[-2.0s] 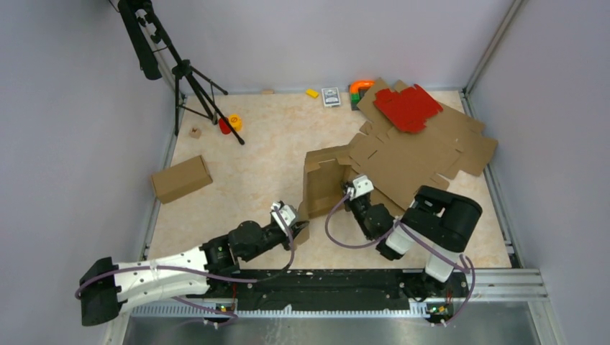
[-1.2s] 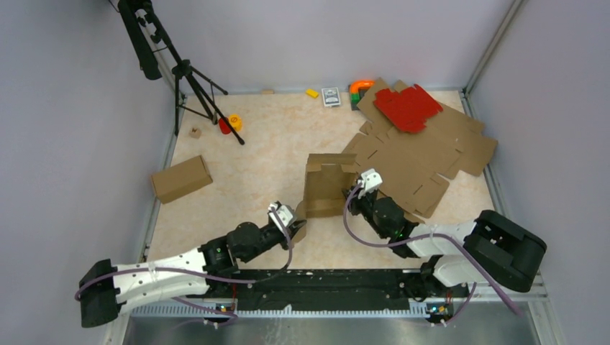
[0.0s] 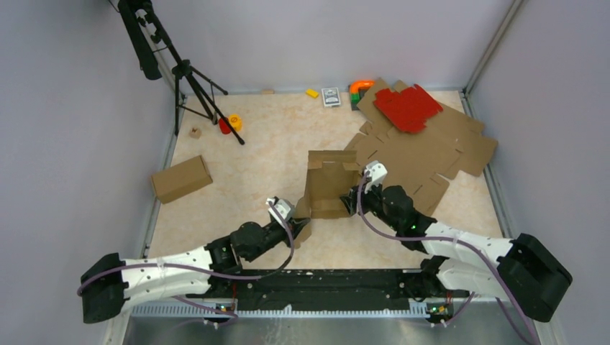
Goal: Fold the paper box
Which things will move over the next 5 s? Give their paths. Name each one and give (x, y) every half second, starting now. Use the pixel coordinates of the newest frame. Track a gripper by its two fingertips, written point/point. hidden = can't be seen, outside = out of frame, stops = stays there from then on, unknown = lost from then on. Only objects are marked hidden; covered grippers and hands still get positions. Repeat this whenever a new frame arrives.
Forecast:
robot's right gripper: (340, 195)/(353, 187) (342, 193)/(359, 185) (341, 193)/(356, 188) (340, 203)/(361, 192) (338, 217)/(357, 201) (336, 222)/(354, 205) (338, 216)/(353, 205) (340, 209)/(353, 202) (339, 202)/(351, 198) (335, 194)/(347, 191) (336, 195)/(351, 191)

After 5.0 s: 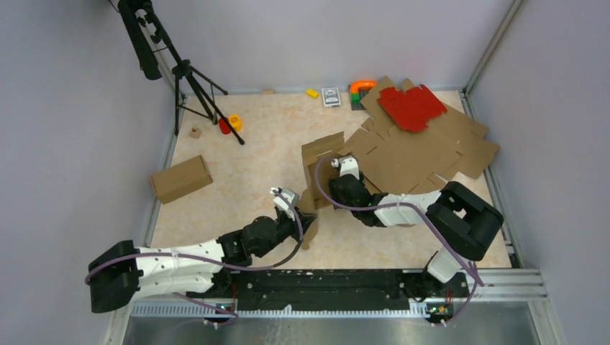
brown cardboard box: (323, 178) (322, 177) (323, 180) (325, 184) (325, 185) (325, 187) (332, 189) stops
robot's right gripper: (336, 195)/(351, 191) (334, 194)/(352, 194) (332, 196)/(349, 200) (343, 201)/(362, 203) (342, 202)/(365, 205) (346, 204)/(372, 200) (348, 207)/(374, 197) (362, 199)/(387, 203) (360, 218)/(374, 227) (360, 210)/(367, 217) (358, 210)/(360, 212)

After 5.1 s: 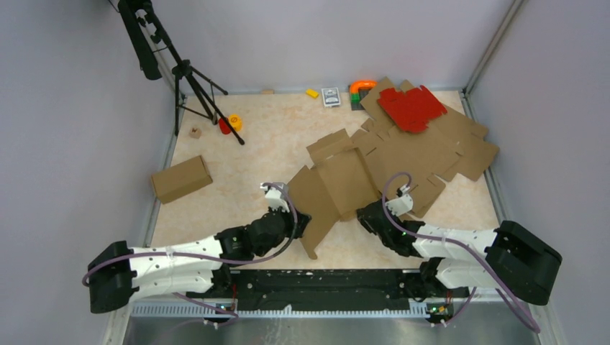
brown cardboard box: (335, 188) (331, 189) (327, 190) (329, 186) (329, 204) (326, 221) (327, 230) (326, 235) stops
robot's left gripper: (310, 217)/(310, 217) (316, 217)/(316, 217) (319, 214)/(319, 214) (323, 209)/(331, 212) (272, 203)/(290, 205) (256, 192)/(273, 186) (273, 194)/(273, 194) (285, 199)/(286, 198) (284, 206)/(288, 204) stops
robot's right gripper: (358, 210)/(359, 211) (355, 208)/(355, 208) (351, 207)/(352, 207) (353, 207)/(353, 207) (371, 199)/(372, 199) (365, 198)/(366, 198) (363, 204)/(363, 204) (356, 204)/(357, 204) stops

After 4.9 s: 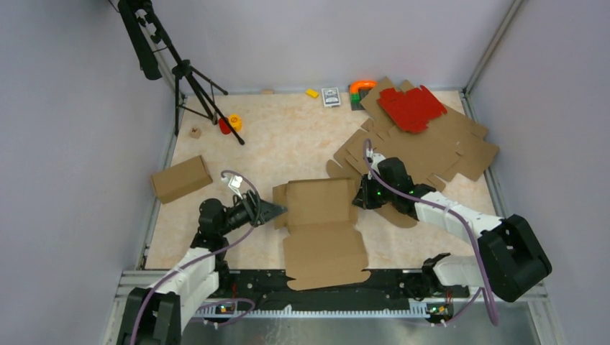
brown cardboard box: (322, 233) (324, 234) (325, 235) (324, 235) (323, 234) (323, 233) (322, 233) (322, 233) (325, 219) (336, 220) (335, 218)
robot's left gripper: (282, 209)/(286, 207) (284, 207)/(286, 206) (288, 209)/(291, 208) (291, 209)/(292, 209) (289, 212)/(293, 212) (284, 214)/(295, 214) (285, 212)/(296, 211) (284, 213)/(293, 211) (284, 209)/(294, 209) (278, 201)/(289, 203) (270, 197)/(281, 198)
robot's right gripper: (353, 202)/(354, 202) (354, 204)/(354, 204) (354, 205)/(355, 205) (354, 205)/(354, 205) (354, 205)/(354, 205) (354, 205)/(354, 205) (354, 205)/(354, 205) (353, 206)/(354, 206) (357, 188)/(358, 188) (367, 191)/(367, 191) (365, 188)/(366, 188)

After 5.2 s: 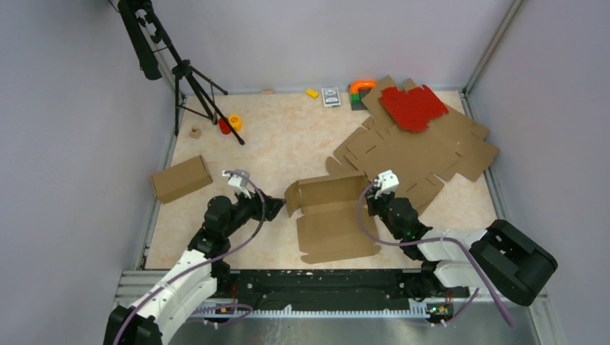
brown cardboard box: (334, 217) (330, 217) (327, 215) (329, 216) (329, 216) (328, 215) (326, 215) (324, 219) (323, 222) stops
robot's left gripper: (272, 196)/(284, 199) (282, 198)/(283, 198) (283, 194)/(283, 194) (284, 195)/(284, 195) (285, 196)/(285, 196) (285, 196)/(285, 196) (284, 195)/(284, 195) (281, 199)/(281, 199) (281, 204)/(281, 204) (281, 205)/(286, 207) (277, 204)/(295, 211)
robot's right gripper: (365, 189)/(365, 189) (360, 189)/(361, 189) (347, 190)/(365, 183) (353, 181)/(378, 174) (356, 180)/(367, 176) (359, 173)/(361, 172) (358, 174)/(358, 174) (356, 183)/(356, 183) (354, 186)/(355, 186) (353, 186)/(354, 186) (350, 184)/(350, 183)

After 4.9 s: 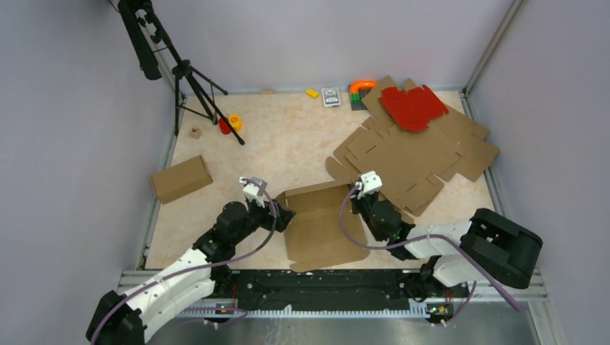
brown cardboard box: (323, 226) (324, 222) (324, 222) (327, 224) (327, 224) (326, 223) (326, 222) (324, 220) (319, 218) (313, 217) (307, 215)
robot's left gripper: (278, 205)/(294, 211) (261, 198)/(278, 198) (265, 203)/(268, 203) (284, 207)/(289, 209) (282, 205)/(290, 208) (285, 204)/(293, 208) (286, 202)/(296, 208) (287, 197)/(293, 199) (286, 195)/(286, 195) (282, 188)/(282, 188) (281, 181)/(281, 181)

